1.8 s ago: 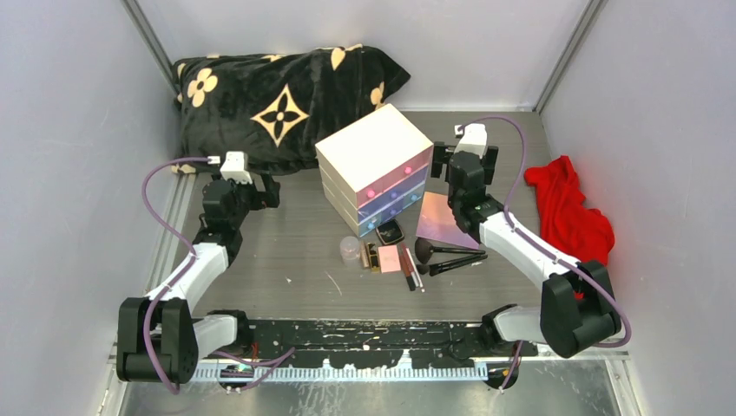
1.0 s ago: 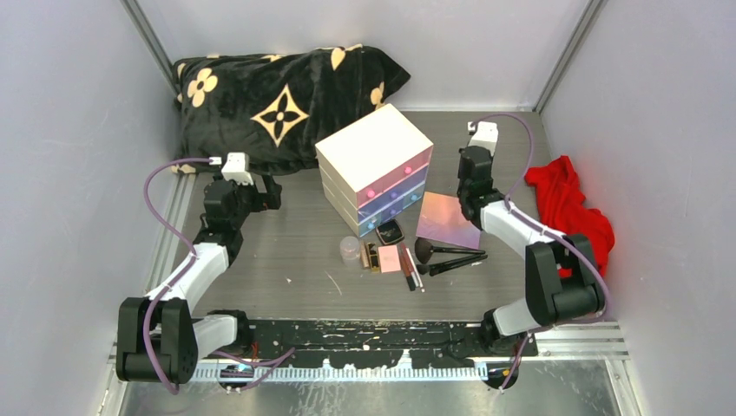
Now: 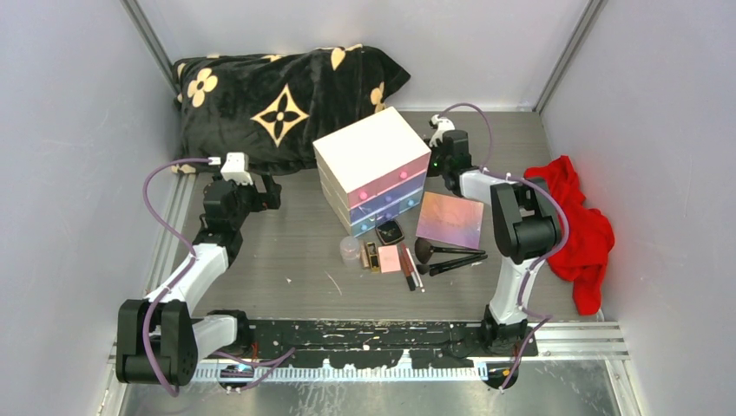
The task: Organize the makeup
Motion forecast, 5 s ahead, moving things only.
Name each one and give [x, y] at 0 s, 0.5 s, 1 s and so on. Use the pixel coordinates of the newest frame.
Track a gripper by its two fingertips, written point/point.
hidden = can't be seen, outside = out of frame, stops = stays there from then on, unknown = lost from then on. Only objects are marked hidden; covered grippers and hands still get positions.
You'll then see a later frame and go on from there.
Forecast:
white drawer organizer: [371, 171] [350, 177] [330, 178] [320, 178] stops
pink drawer: [386, 157] [366, 165] [346, 165] [336, 165] stops
robot's left gripper: [247, 184]/[279, 184] [248, 184]/[279, 184] [249, 185]/[280, 185] [240, 186]/[273, 184] [230, 180]/[265, 177] [209, 165]/[247, 158] [250, 135]/[284, 141] [274, 144]/[305, 155] stops
robot's right gripper: [412, 164]/[412, 164] [385, 170]/[385, 169] [362, 163]/[362, 163] [353, 160]/[354, 159] [397, 157]/[408, 153] [411, 175]/[431, 170] [385, 197]/[404, 188] [353, 199]/[371, 188] [344, 198]/[362, 187] [345, 189]/[355, 183] [350, 188]/[352, 187]

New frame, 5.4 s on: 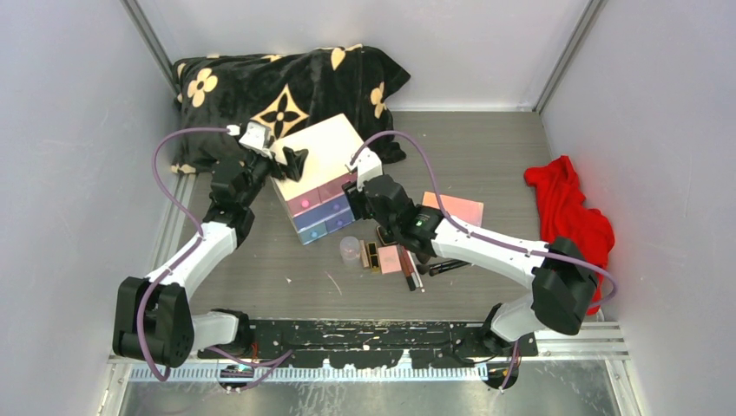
pink drawer: [336, 165] [336, 165] [336, 165] [336, 167] [337, 168] [337, 168] [337, 168] [337, 168] [341, 173] [351, 184] [358, 192]
robot's right gripper: [350, 196]/[366, 187] [340, 191]/[356, 180] [342, 190]/[355, 182] [347, 187]/[353, 183] [359, 193]/[362, 191] [352, 200]/[371, 189] [342, 190]/[359, 180] [347, 187]/[354, 184] [354, 194]/[361, 190] [363, 204]/[369, 201] [373, 214]/[380, 210]

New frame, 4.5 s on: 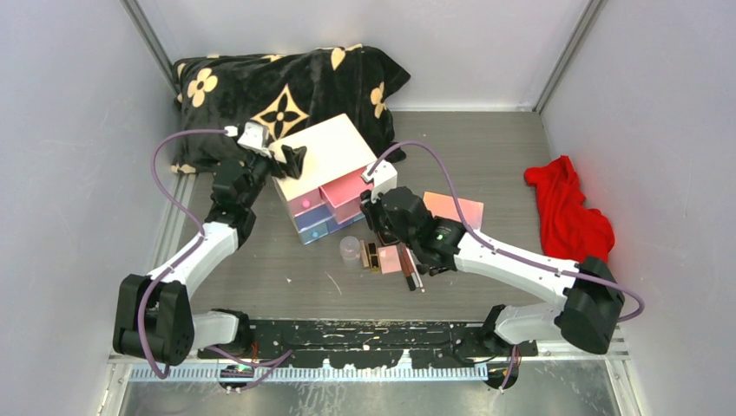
robot's right gripper: [364, 205]/[370, 201] [373, 214]/[380, 210] [374, 218]/[383, 213] [389, 228]/[413, 214] [386, 251]/[412, 238] [368, 265]/[392, 249] [345, 271]/[371, 250] [336, 262]/[363, 242] [333, 261]/[360, 242] [338, 256]/[351, 246] [338, 267]/[351, 253]

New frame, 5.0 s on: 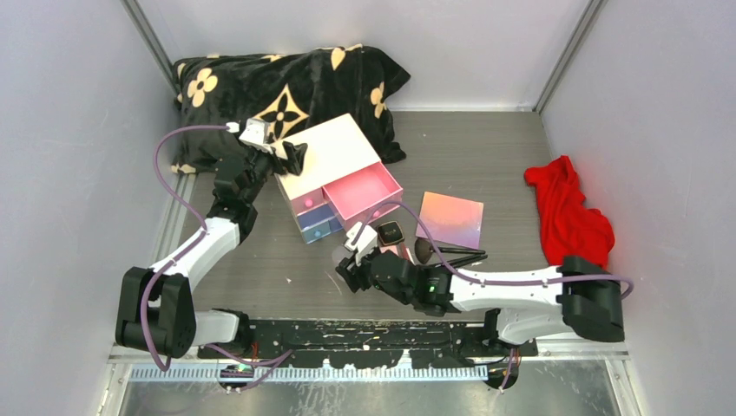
clear plastic bottle: [343, 256] [343, 223] hidden hidden hidden hidden hidden [358, 198] stops
robot's right gripper: [338, 267]/[350, 253] [335, 236]/[351, 220] [351, 182]/[370, 170] [353, 178]/[370, 166] [359, 177]/[375, 164] [359, 191]/[374, 178] [356, 197]/[380, 176] [371, 178]/[399, 158] [405, 248]/[428, 238] [384, 268]/[401, 262] [367, 268]/[383, 263]

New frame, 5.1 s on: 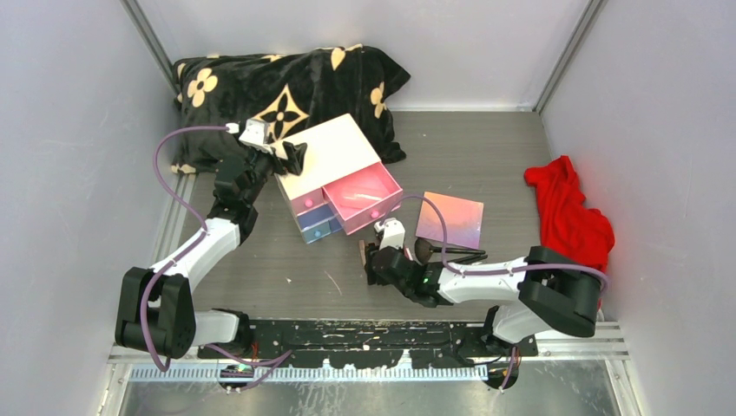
black and gold lipstick: [373, 255] [374, 255] [376, 263] [375, 277] [373, 252] [377, 199] hidden hidden [355, 180] stops
robot's right gripper: [366, 266]/[383, 261] [372, 260]/[376, 259] [372, 270]/[378, 268] [378, 293]/[384, 290] [381, 271]/[388, 268] [377, 202]/[385, 199] [367, 184]/[374, 181] [368, 184]/[377, 180] [372, 188]/[389, 181] [392, 187]/[410, 180] [389, 265]/[403, 258]

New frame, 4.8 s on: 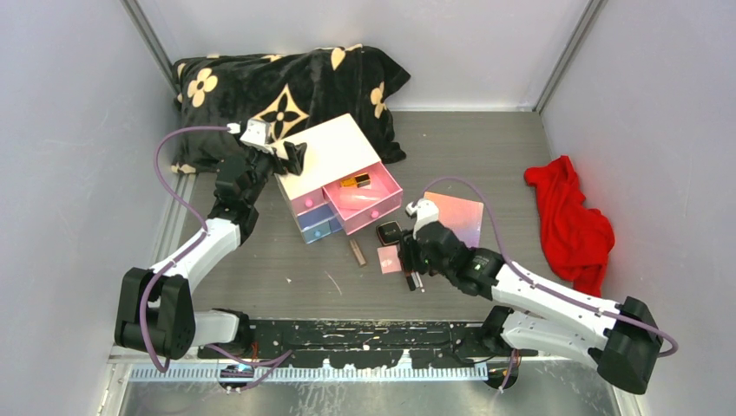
rose gold lipstick tube: [357, 252] hidden hidden [357, 252] [358, 258] [362, 237] hidden hidden hidden [376, 180] [376, 180]
robot's right gripper: [398, 254]/[412, 248] [367, 274]/[381, 265] [357, 261]/[372, 253] [359, 261]/[369, 256] [362, 268]/[368, 264] [365, 263]/[372, 257] [381, 196]/[389, 192] [370, 185]/[377, 181] [366, 183]/[383, 174] [399, 193]/[400, 193] [389, 215]/[389, 214]

